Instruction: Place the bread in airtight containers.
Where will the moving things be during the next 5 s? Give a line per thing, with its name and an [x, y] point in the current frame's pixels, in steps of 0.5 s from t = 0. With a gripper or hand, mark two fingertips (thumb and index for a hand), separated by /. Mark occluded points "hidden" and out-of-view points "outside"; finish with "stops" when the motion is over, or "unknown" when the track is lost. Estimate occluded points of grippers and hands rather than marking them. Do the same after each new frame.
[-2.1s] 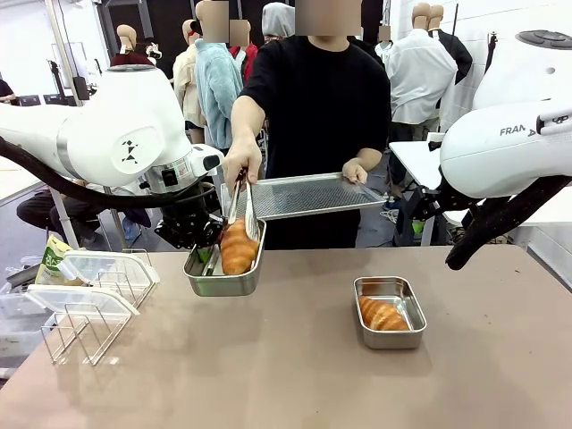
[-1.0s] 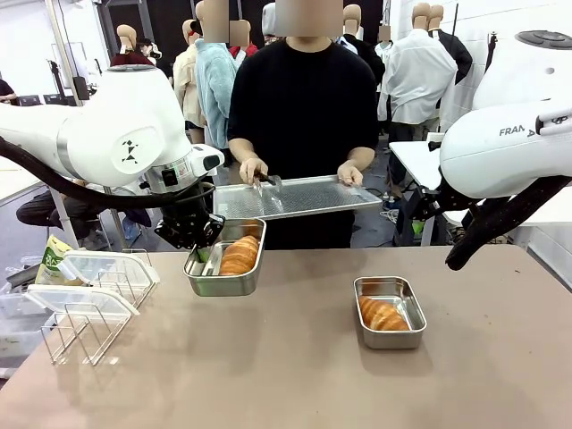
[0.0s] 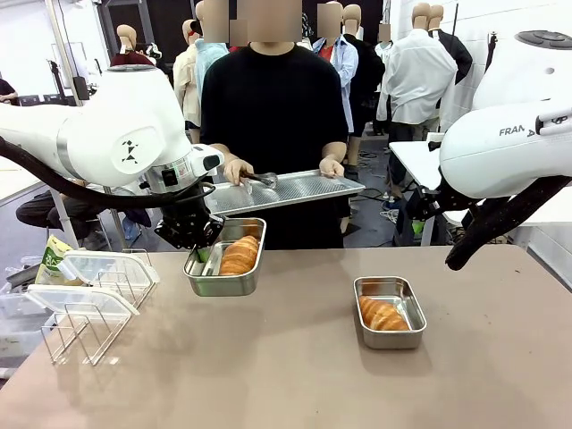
stainless steel container: [225, 257] [226, 260] [231, 274] [237, 293] [239, 302] [240, 307] [240, 313] stops
golden croissant: [239, 257] [240, 260] [245, 275] [249, 294] [251, 304] [252, 309] [252, 315] stops
metal tongs: [254, 180] [271, 181] [274, 181] [276, 182] stops
perforated metal tray: [280, 192] [294, 193] [296, 193] [297, 193] [298, 193] [299, 193] stops
hand on the left: [251, 173]/[237, 184] [270, 172]/[255, 182] [273, 173]/[258, 182] [275, 173]/[259, 183] stops
hand on the right: [331, 176]/[341, 179] [348, 176]/[358, 179] [351, 177]/[361, 181] [352, 177]/[362, 180] [352, 177]/[363, 180] [353, 177]/[364, 179] stops
robot's left gripper: [204, 259]/[203, 259] [204, 260]/[203, 260] [211, 273]/[210, 273] [213, 303]/[212, 303] [218, 304]/[217, 304] [220, 313]/[219, 313] [219, 315]/[218, 315] [226, 317]/[211, 317] [233, 313]/[201, 314] [234, 313]/[196, 314] [235, 313]/[196, 314]

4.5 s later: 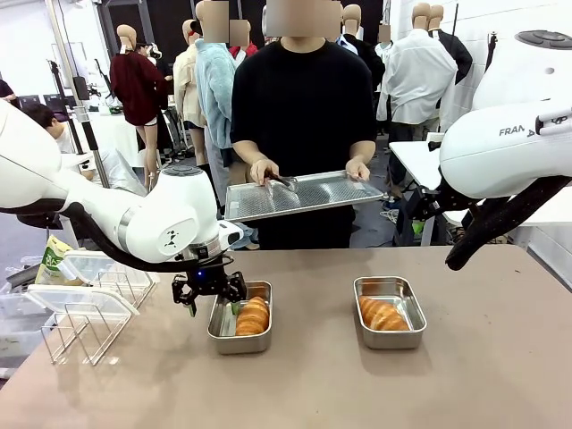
metal tongs: [279, 183] [279, 183] [280, 183] [292, 180] [307, 176] [342, 169] [401, 158] hidden hidden hidden hidden
perforated metal tray: [302, 196] [302, 196] [303, 196] [317, 191] [334, 186] [377, 176] [429, 163] [459, 171] [466, 174] stops
hand on the left: [277, 174]/[262, 185] [278, 174]/[262, 185] [279, 174]/[263, 185] [287, 172]/[273, 183] [298, 170]/[286, 181] [328, 168]/[320, 177] [395, 159]/[388, 167] [437, 172]/[433, 182] [423, 191]/[419, 201] [397, 210]/[391, 220] [370, 229]/[364, 239]
hand on the right: [356, 178]/[366, 181] [356, 178]/[367, 181] [357, 178]/[368, 181] [366, 173]/[376, 176] [377, 168]/[386, 169] [394, 156]/[402, 156] [414, 143]/[423, 143] [435, 156]/[443, 158] [431, 167]/[436, 172] [422, 176]/[422, 185] [412, 185]/[408, 198]
robot's left gripper: [234, 313]/[196, 314] [235, 313]/[196, 314] [235, 313]/[196, 314] [235, 313]/[196, 314] [235, 313]/[196, 314] [235, 307]/[197, 307] [221, 269]/[182, 267] [192, 251]/[159, 245] [194, 253]/[161, 249] [154, 248]/[129, 231] [66, 287]/[74, 257]

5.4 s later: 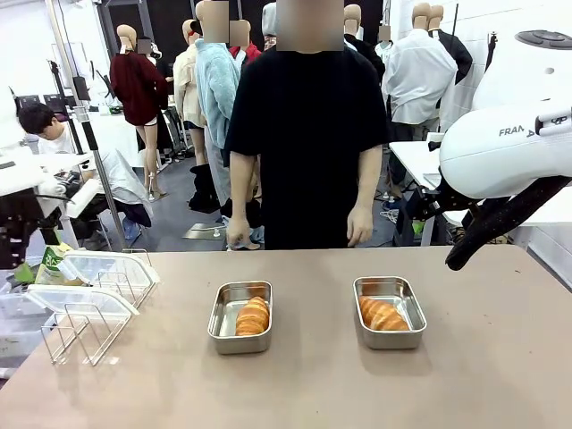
hand on the left: [247, 244]/[235, 250] [220, 246]/[213, 252] [224, 248]/[218, 255] [232, 248]/[225, 255] [241, 248]/[233, 255] stops
robot's left gripper: [27, 279]/[54, 246] [27, 286]/[61, 251] [26, 285]/[60, 250] [26, 285]/[60, 250] [43, 292]/[75, 257] [53, 307]/[85, 274] [62, 315]/[92, 283] [65, 318]/[92, 287] [74, 309]/[87, 294] [81, 301]/[83, 298] [81, 300]/[83, 298]

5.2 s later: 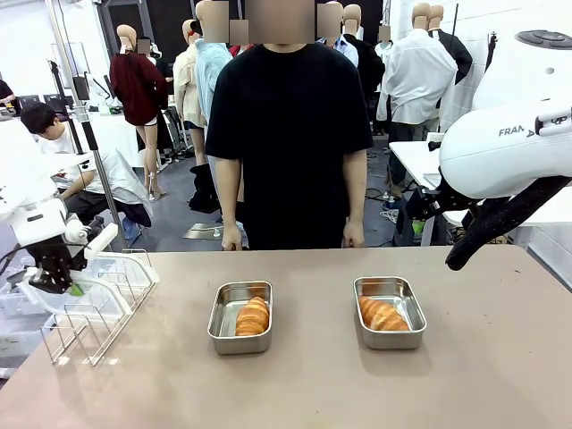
clear plastic lid: [76, 296] [60, 272] [110, 232] [189, 189] [240, 169] [250, 171] [249, 172] [251, 174] stops
hand on the left: [240, 248]/[232, 255] [240, 248]/[233, 255] [240, 248]/[233, 255] [241, 248]/[234, 255] [242, 248]/[234, 255] [242, 248]/[234, 255] [244, 248]/[235, 254] [243, 235]/[234, 241] [238, 203]/[230, 209] [229, 179]/[222, 186] [221, 173]/[214, 179]
hand on the right: [346, 244]/[350, 250] [346, 244]/[350, 250] [346, 244]/[350, 250] [346, 244]/[350, 250] [346, 244]/[350, 250] [346, 244]/[350, 250] [345, 244]/[349, 250] [331, 230]/[335, 238] [297, 196]/[301, 206] [276, 175]/[281, 188] [275, 174]/[281, 188]
robot's left gripper: [77, 297]/[79, 295] [52, 269]/[55, 266] [82, 235]/[85, 233] [186, 176]/[188, 173] [242, 171]/[244, 169] [240, 168]/[242, 166] [247, 174]/[248, 171] stops

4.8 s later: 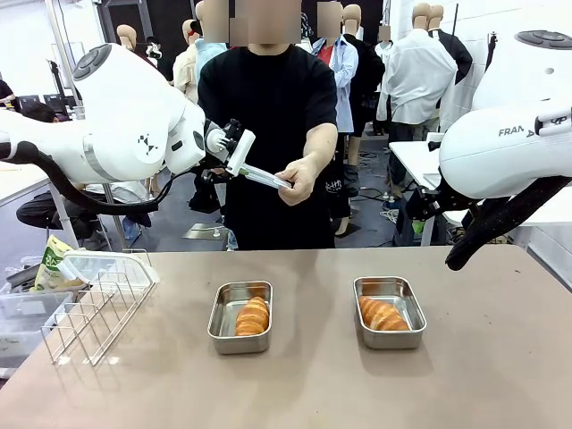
clear plastic lid: [253, 174] [253, 174] [255, 175] [258, 176] [264, 178] [285, 185] [307, 192] [329, 206] [354, 247] [380, 287] [390, 303]
hand on the left: [221, 173]/[214, 179] [223, 173]/[215, 179] [229, 175]/[221, 181] [235, 177]/[227, 183] [244, 180]/[235, 185] [262, 184]/[255, 192] [279, 188]/[275, 199] [298, 199]/[296, 212] [324, 236]/[316, 251] [349, 274]/[337, 291] [359, 289]/[351, 305]
hand on the right: [275, 174]/[281, 188] [274, 174]/[281, 188] [278, 175]/[283, 189] [281, 176]/[286, 190] [288, 178]/[292, 191] [309, 182]/[314, 197] [331, 187]/[336, 202] [353, 198]/[360, 214] [379, 238]/[391, 253] [404, 278]/[421, 292] [412, 294]/[426, 304]
robot's left gripper: [247, 173]/[248, 170] [246, 173]/[247, 170] [246, 173]/[248, 168] [241, 181]/[252, 159] [235, 185]/[253, 150] [235, 186]/[253, 150] [235, 186]/[253, 150] [235, 186]/[253, 150] [214, 193]/[234, 159] [108, 207]/[135, 176] [87, 255]/[111, 225]

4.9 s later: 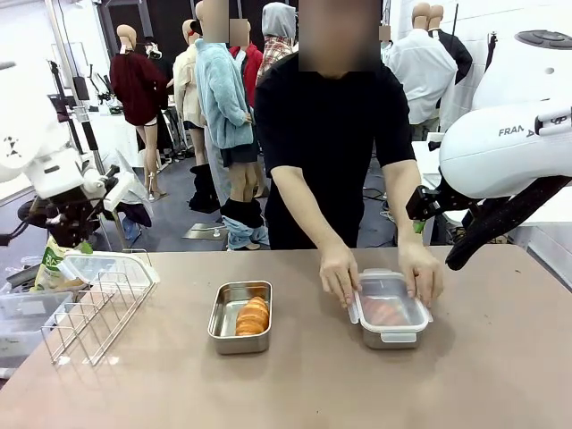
hand on the left: [359, 289]/[350, 304] [363, 284]/[356, 301] [376, 258]/[372, 270] [373, 264]/[364, 275] [309, 258]/[299, 267] [229, 249]/[220, 255] [219, 248]/[212, 254] [231, 248]/[223, 254] [238, 248]/[230, 254] stops
hand on the right: [411, 294]/[426, 305] [407, 298]/[418, 308] [382, 309]/[397, 332] [373, 320]/[392, 341] [359, 287]/[375, 302] [345, 243]/[354, 252] stops
robot's left gripper: [89, 246]/[114, 216] [85, 264]/[108, 234] [85, 264]/[108, 234] [85, 264]/[108, 234] [85, 264]/[108, 234] [85, 264]/[108, 234] [85, 264]/[108, 234] [86, 265]/[108, 235] [82, 272]/[104, 242] [84, 273]/[103, 244] [94, 272]/[111, 245]

